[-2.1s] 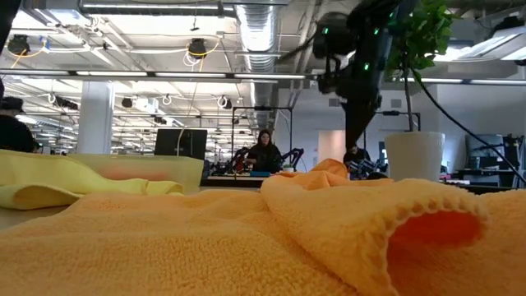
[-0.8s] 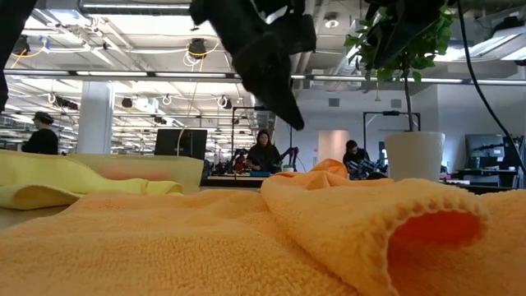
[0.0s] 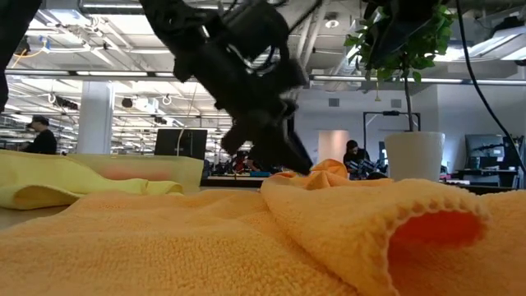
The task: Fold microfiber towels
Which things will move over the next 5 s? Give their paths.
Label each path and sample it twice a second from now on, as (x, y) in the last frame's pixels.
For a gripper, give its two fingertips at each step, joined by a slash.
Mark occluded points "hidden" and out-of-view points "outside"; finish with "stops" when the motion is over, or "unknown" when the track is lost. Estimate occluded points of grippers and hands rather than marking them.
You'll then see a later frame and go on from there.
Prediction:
orange microfiber towel: (329, 178) (329, 178) (331, 176) (335, 172) (329, 172) (305, 171) (296, 172) (263, 172) (213, 170) (189, 156) (175, 150)
robot's left gripper: (314, 165)/(311, 173) (319, 178)/(315, 188) (316, 183)/(316, 185) (317, 153)/(318, 153) (307, 153)/(307, 153) (286, 151)/(286, 151) (278, 156)/(278, 156) (243, 152)/(243, 152) (208, 144)/(208, 144) (184, 121)/(184, 121) (160, 118)/(160, 118)
robot's right gripper: (381, 49)/(370, 61) (378, 48)/(367, 59) (376, 49)/(366, 60) (373, 53)/(365, 63) (376, 57)/(368, 66) (377, 60)/(367, 69) (371, 58)/(361, 65) stops

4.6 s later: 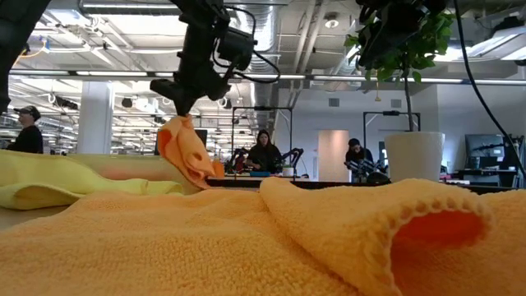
orange microfiber towel: (186, 152) (173, 150) (150, 151) (133, 155) (128, 164) stops
orange microfiber towel: (284, 238) (284, 238) (284, 238) (284, 238) (284, 238) (284, 238) (284, 238) (284, 238) (284, 238) (284, 235) (289, 216)
robot's left gripper: (181, 119)/(181, 119) (157, 119)/(157, 119) (134, 129)/(134, 129) (136, 135)/(135, 135) (146, 136)/(139, 138) (172, 119)/(174, 119) (194, 65)/(195, 57) (194, 51)/(196, 35) (200, 137)/(192, 125) (218, 215)/(209, 215) (256, 199)/(259, 203)
robot's right gripper: (368, 57)/(359, 64) (368, 57)/(360, 64) (368, 57)/(360, 64) (368, 57)/(360, 64) (367, 59)/(359, 65) (360, 55)/(353, 61) (362, 48)/(354, 56) (368, 38)/(357, 49) (375, 29)/(363, 39) (386, 27)/(374, 39) (391, 28)/(380, 40)

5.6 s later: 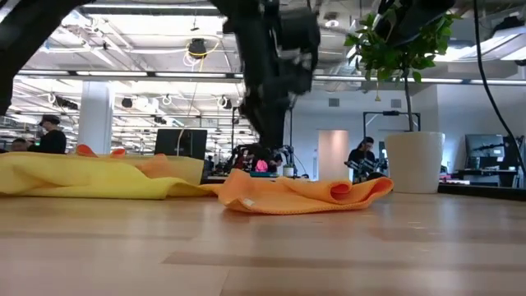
orange microfiber towel: (294, 194) (294, 194) (294, 194) (294, 194) (295, 193) (304, 190) (332, 180) (331, 181) (329, 182) (329, 182) (342, 173)
robot's left gripper: (274, 149)/(280, 149) (262, 67)/(271, 63) (222, 50)/(233, 44) (208, 47)/(220, 42) (208, 47)/(220, 42) (208, 47)/(221, 42) (243, 47)/(258, 39) (257, 139)/(262, 139) (245, 194)/(244, 208) (243, 207)/(242, 217) (230, 213)/(230, 213)
robot's right gripper: (401, 34)/(388, 45) (381, 61)/(361, 70) (365, 135)/(342, 133) (361, 190)/(337, 181) (346, 188)/(330, 178) (364, 169)/(363, 169) (397, 115)/(397, 115) (400, 119)/(400, 119) (397, 119)/(397, 119) (397, 119)/(396, 119) (431, 122)/(430, 122)

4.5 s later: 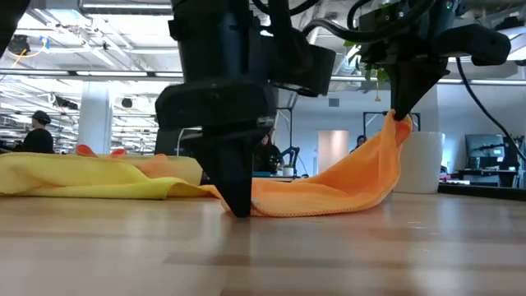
orange microfiber towel: (329, 182) (342, 173) (340, 135) (324, 146) (307, 160) (297, 169) (298, 175) (293, 196) (291, 201) stops
robot's left gripper: (243, 207)/(242, 217) (230, 213)/(230, 213) (265, 16)/(265, 16) (261, 9)/(262, 9) (191, 76)/(191, 76) (189, 130)/(189, 130) (203, 138)/(203, 138) (198, 142)/(220, 144) (233, 134)/(268, 126) (278, 141)/(311, 133) (240, 195)/(263, 205)
robot's right gripper: (397, 119)/(396, 119) (431, 122)/(430, 122) (485, 119)/(483, 120) (444, 124)/(443, 124) (385, 127)/(384, 127) (367, 129)/(366, 129) (362, 131)/(360, 130) (356, 131)/(347, 128) (379, 121)/(359, 120) (426, 105)/(395, 112) (429, 103)/(399, 111)

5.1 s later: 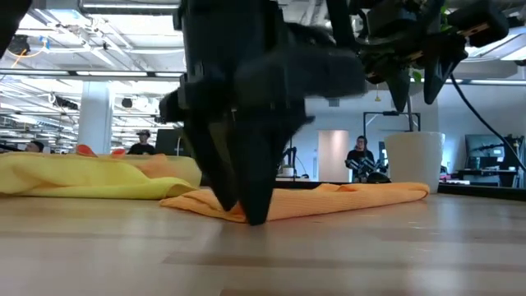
orange microfiber towel: (291, 201) (289, 202) (294, 177) (341, 181) (351, 178) (354, 184) (351, 191) (351, 191) (351, 191) (345, 190) (320, 187)
robot's left gripper: (229, 211)/(251, 224) (226, 224)/(227, 225) (285, 143)/(285, 143) (337, 147)/(337, 147) (359, 140)/(359, 140) (357, 149)/(363, 148) (342, 144)/(350, 139) (314, 152)/(313, 155) (311, 181)/(308, 186) (302, 198)/(298, 203) (259, 190)/(259, 190)
robot's right gripper: (428, 103)/(399, 111) (430, 92)/(400, 99) (426, 53)/(403, 62) (432, 36)/(409, 47) (431, 36)/(409, 47) (427, 40)/(407, 50) (428, 41)/(408, 50) (428, 41)/(408, 50) (428, 41)/(408, 50) (426, 40)/(406, 50) (417, 45)/(402, 53)

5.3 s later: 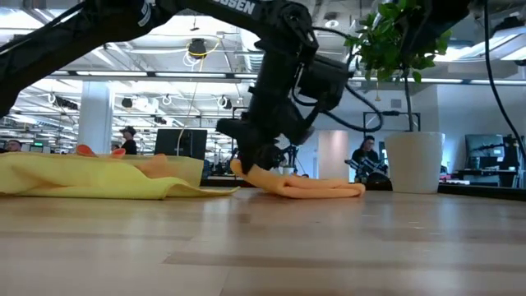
orange microfiber towel: (296, 184) (277, 174) (258, 164) (214, 164) (188, 160) (177, 161) (165, 161) (159, 162) (156, 163) stops
robot's left gripper: (244, 174)/(244, 174) (236, 148)/(236, 148) (233, 133)/(233, 133) (190, 133)/(190, 133) (160, 136)/(160, 136) (147, 138)/(147, 138) (134, 143)/(134, 143) (115, 142)/(115, 142) (116, 145)/(114, 145) (118, 135)/(114, 136) (133, 109)/(136, 107)
robot's right gripper: (413, 51)/(399, 58) (402, 60)/(392, 65) (385, 60)/(380, 63) (380, 59)/(376, 62) (376, 57)/(373, 59) stops

